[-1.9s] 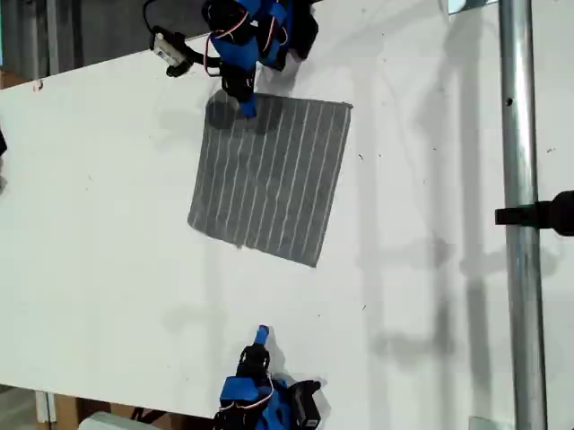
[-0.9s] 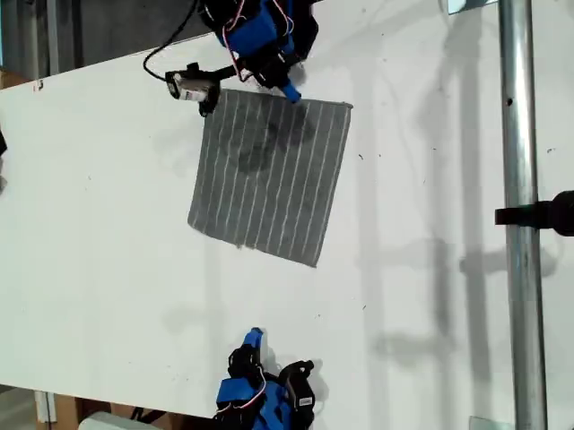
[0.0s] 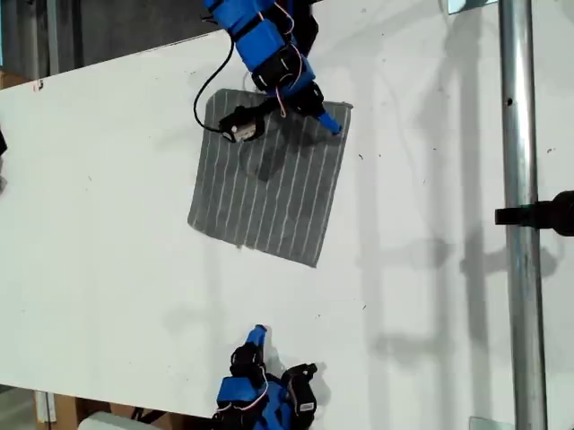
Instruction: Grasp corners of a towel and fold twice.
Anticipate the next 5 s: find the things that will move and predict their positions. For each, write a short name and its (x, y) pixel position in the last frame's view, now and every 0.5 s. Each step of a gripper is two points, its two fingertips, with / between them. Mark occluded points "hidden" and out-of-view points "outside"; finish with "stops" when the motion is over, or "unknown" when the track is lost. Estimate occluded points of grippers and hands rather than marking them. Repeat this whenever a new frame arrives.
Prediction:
grey striped towel: (269, 174) (269, 174) (269, 175) (269, 174) (267, 172) (266, 172) (265, 174) (265, 177) (277, 185) (270, 191) (261, 176)
robot's left gripper: (261, 328)/(261, 328) (268, 323)/(268, 323) (267, 313)/(267, 313) (279, 279)/(282, 276) (296, 264)/(321, 247) (298, 256)/(317, 239) (301, 259)/(305, 253) (304, 260)/(304, 259) (308, 266)/(308, 266) (298, 285)/(298, 285) (247, 243)/(248, 243)
robot's right gripper: (311, 99)/(291, 68) (314, 102)/(299, 79) (322, 115)/(321, 113) (322, 115)/(321, 114) (318, 113)/(318, 113) (317, 113)/(317, 113) (316, 114)/(316, 114) (317, 119)/(317, 119) (339, 151)/(338, 150) (322, 138)/(322, 138) (278, 90)/(278, 89)

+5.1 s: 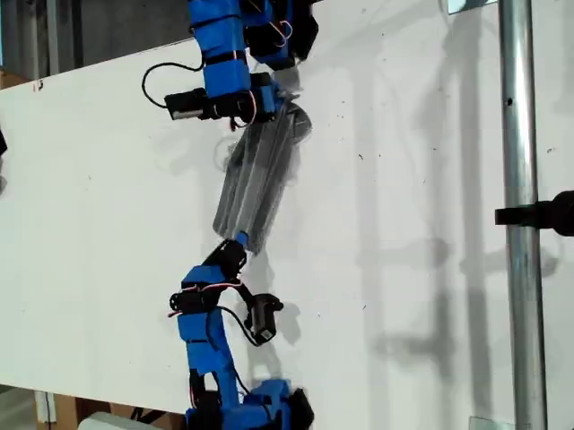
grey striped towel: (260, 174) (244, 176) (237, 172) (248, 177) (253, 185) (253, 185) (253, 186) (251, 193) (264, 176) (272, 168) (268, 201)
robot's left gripper: (239, 240)/(239, 240) (196, 239)/(197, 239) (200, 241)/(201, 240) (239, 250)/(239, 250) (231, 260)/(244, 244) (230, 277)/(240, 268) (253, 292)/(263, 284) (257, 299)/(267, 290) (256, 307)/(265, 299) (255, 310)/(263, 303) (254, 311)/(262, 304)
robot's right gripper: (275, 88)/(275, 87) (238, 115)/(238, 115) (225, 101)/(225, 101) (267, 114)/(267, 113) (268, 100)/(267, 61) (270, 87)/(271, 51) (272, 105)/(282, 66) (267, 120)/(269, 87) (272, 117)/(272, 116) (266, 135)/(266, 134) (254, 192)/(255, 190)

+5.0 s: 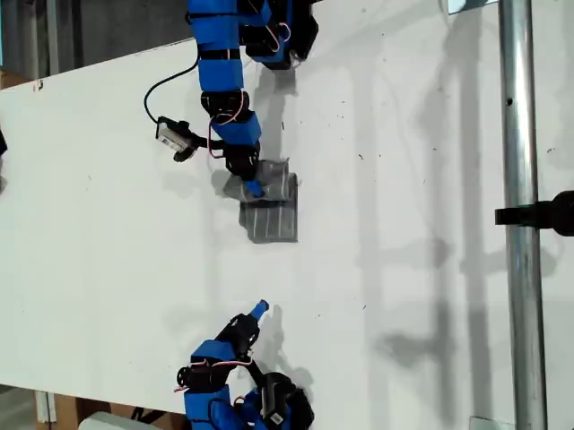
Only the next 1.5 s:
grey striped towel: (268, 201) (271, 217) stops
robot's left gripper: (254, 311)/(262, 304) (254, 310)/(261, 303) (240, 318)/(240, 318) (253, 313)/(253, 312)
robot's right gripper: (254, 192)/(255, 190) (227, 216)/(231, 208) (261, 138)/(261, 138) (268, 116)/(268, 116)

